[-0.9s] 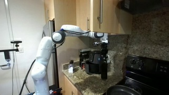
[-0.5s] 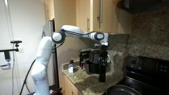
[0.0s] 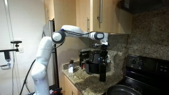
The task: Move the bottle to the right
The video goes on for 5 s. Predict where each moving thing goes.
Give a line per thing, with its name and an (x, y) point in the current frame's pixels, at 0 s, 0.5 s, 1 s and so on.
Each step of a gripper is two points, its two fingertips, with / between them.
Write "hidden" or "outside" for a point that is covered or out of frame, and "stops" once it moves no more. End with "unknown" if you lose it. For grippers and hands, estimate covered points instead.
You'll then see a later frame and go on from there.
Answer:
dark green glass bottle: (103, 70) (108, 72) (111, 73) (114, 73) (114, 74) (114, 74) (112, 73) (112, 73) (111, 73) (109, 74) (109, 74)
gripper: (103, 60)/(104, 60) (108, 63)/(109, 62) (113, 64)/(115, 63) (114, 64)/(116, 63) (115, 65)/(117, 64) (114, 65)/(116, 64) (112, 64)/(113, 62) (111, 63)/(112, 62) (111, 63)/(112, 62) (109, 64)/(111, 63) (108, 64)/(111, 64)

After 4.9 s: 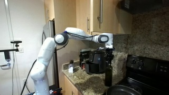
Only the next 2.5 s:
gripper: (108, 64)/(111, 64) (107, 65)/(111, 64) (106, 65)/(112, 64) (108, 64)/(113, 62) (107, 64)/(111, 60) (103, 65)/(107, 61)

